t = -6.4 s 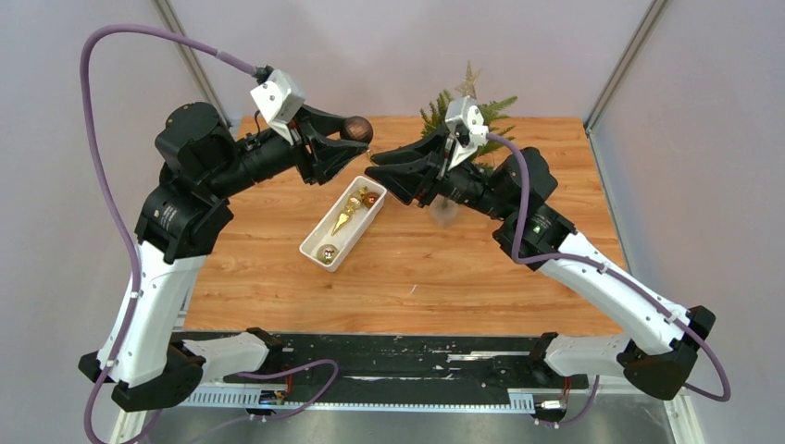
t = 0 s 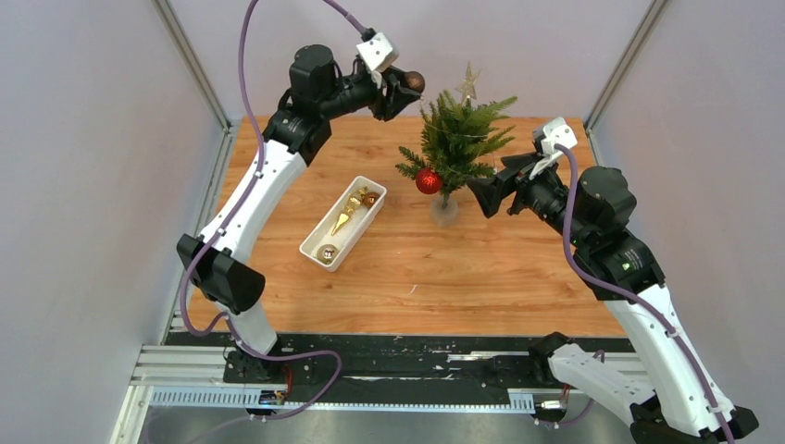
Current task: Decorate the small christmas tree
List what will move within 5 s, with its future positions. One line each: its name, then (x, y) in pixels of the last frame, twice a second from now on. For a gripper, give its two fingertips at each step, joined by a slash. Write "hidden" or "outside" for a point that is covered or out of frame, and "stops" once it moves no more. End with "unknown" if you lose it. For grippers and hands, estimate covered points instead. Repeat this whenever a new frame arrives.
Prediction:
brown ball ornament: (413, 83) (413, 86) (413, 89) (413, 91) (413, 94) (413, 96) (413, 99) stops
robot's left gripper: (408, 77)/(420, 95) (401, 62)/(414, 78) (399, 72)/(411, 91) (406, 83)/(417, 102) (410, 85)/(421, 104) (411, 81)/(421, 101) (413, 89)/(423, 109) (412, 92)/(421, 112) (410, 98)/(419, 117) (409, 105)/(418, 124) (404, 107)/(413, 125)

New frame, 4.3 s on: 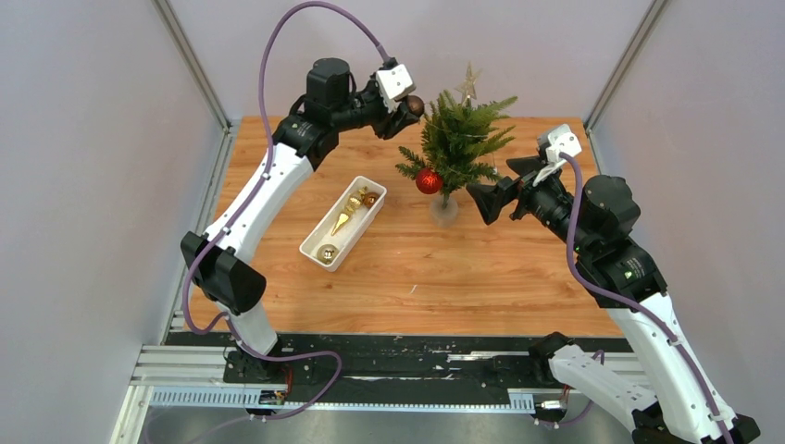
robot's left gripper: (410, 100)/(419, 119) (408, 106)/(416, 125) (403, 107)/(412, 126) (403, 93)/(413, 112) (408, 78)/(418, 97) (405, 67)/(417, 86) (397, 50)/(410, 69) (408, 87)/(418, 105) stops

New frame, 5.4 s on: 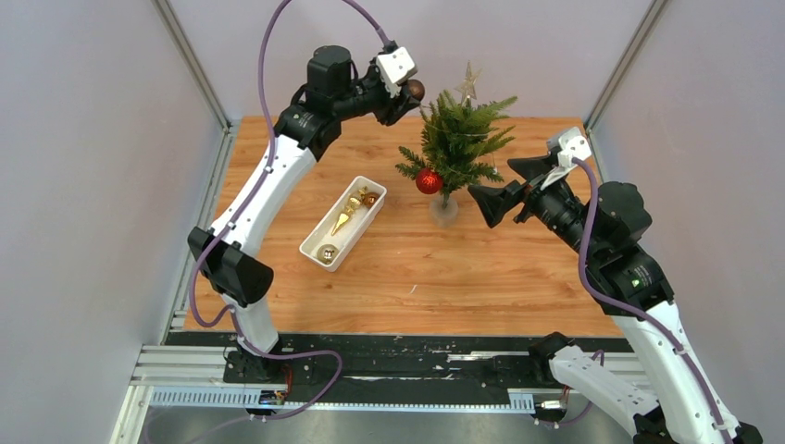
brown ball ornament: (415, 91) (408, 92) (401, 94) (395, 96) (388, 98) (381, 99) (375, 101) (368, 103) (369, 111) (369, 120) (373, 122)
robot's left gripper: (409, 84)/(420, 103) (369, 62)/(386, 83) (351, 85)/(370, 105) (356, 91)/(375, 111) (357, 92)/(376, 111) (357, 92)/(376, 111) (361, 95)/(379, 114) (362, 97)/(380, 116) (366, 102)/(383, 121) (364, 112)/(380, 133) (368, 116)/(383, 138)
robot's right gripper: (469, 186)/(507, 161) (455, 161)/(488, 132) (378, 148)/(408, 111) (382, 124)/(416, 95) (385, 117)/(415, 96) (382, 118)/(410, 98) (379, 120)/(404, 101) (376, 129)/(389, 113) (394, 131)/(394, 130) (415, 144)/(415, 143) (408, 161)/(416, 140)

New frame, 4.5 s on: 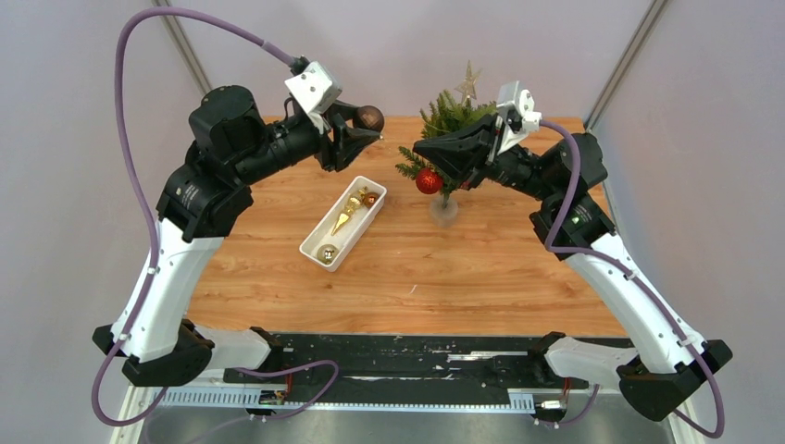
brown ball ornament: (369, 120) (373, 122) (378, 125) (382, 127) (386, 129) (390, 132) (395, 134) (399, 136) (403, 138) (407, 141) (412, 143)
robot's left gripper: (363, 112)/(380, 133) (369, 117)/(383, 138) (374, 123)/(387, 146) (375, 124)/(388, 147) (375, 124)/(388, 148) (373, 128)/(386, 151) (372, 132)/(385, 154) (400, 129)/(413, 146) (407, 126)/(420, 143) (417, 136)/(426, 156) (419, 143)/(426, 165)
robot's right gripper: (415, 144)/(415, 143) (408, 162)/(416, 140) (394, 164)/(397, 145) (392, 161)/(393, 152) (392, 157)/(392, 155) (405, 140)/(406, 139) (415, 137)/(415, 137) (435, 143)/(437, 142) (425, 174)/(431, 158) (430, 191)/(434, 163) (436, 192)/(436, 167)

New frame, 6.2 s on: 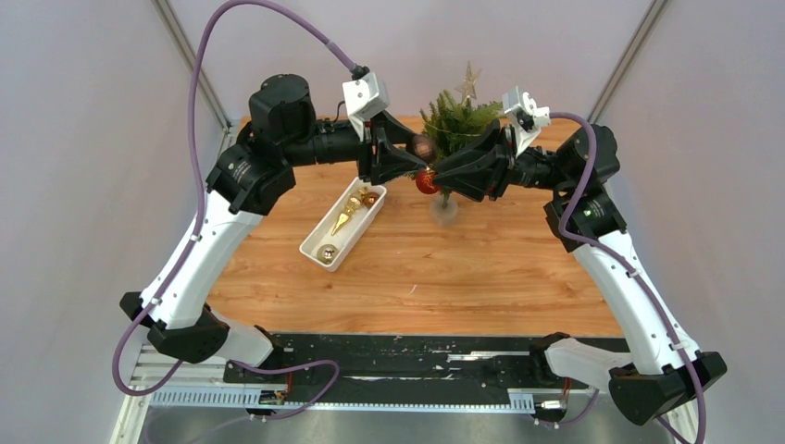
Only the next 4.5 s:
brown ball ornament: (422, 148) (429, 140) (435, 133) (442, 125) (448, 117) (455, 109) (462, 101) (468, 93) (475, 85) (481, 77)
robot's left gripper: (421, 141)/(427, 164) (421, 141)/(427, 164) (421, 141)/(427, 164) (420, 139)/(427, 162) (425, 131)/(434, 153) (443, 99)/(453, 121) (437, 88)/(449, 109) (425, 75)/(438, 96) (425, 66)/(438, 89) (472, 67)/(484, 90)
robot's right gripper: (433, 176)/(434, 166) (431, 176)/(432, 164) (431, 175)/(431, 165) (428, 169)/(428, 168) (440, 149)/(441, 149) (465, 126)/(466, 125) (456, 107)/(456, 106) (447, 95)/(447, 94) (458, 85)/(459, 84) (500, 84)/(501, 83)

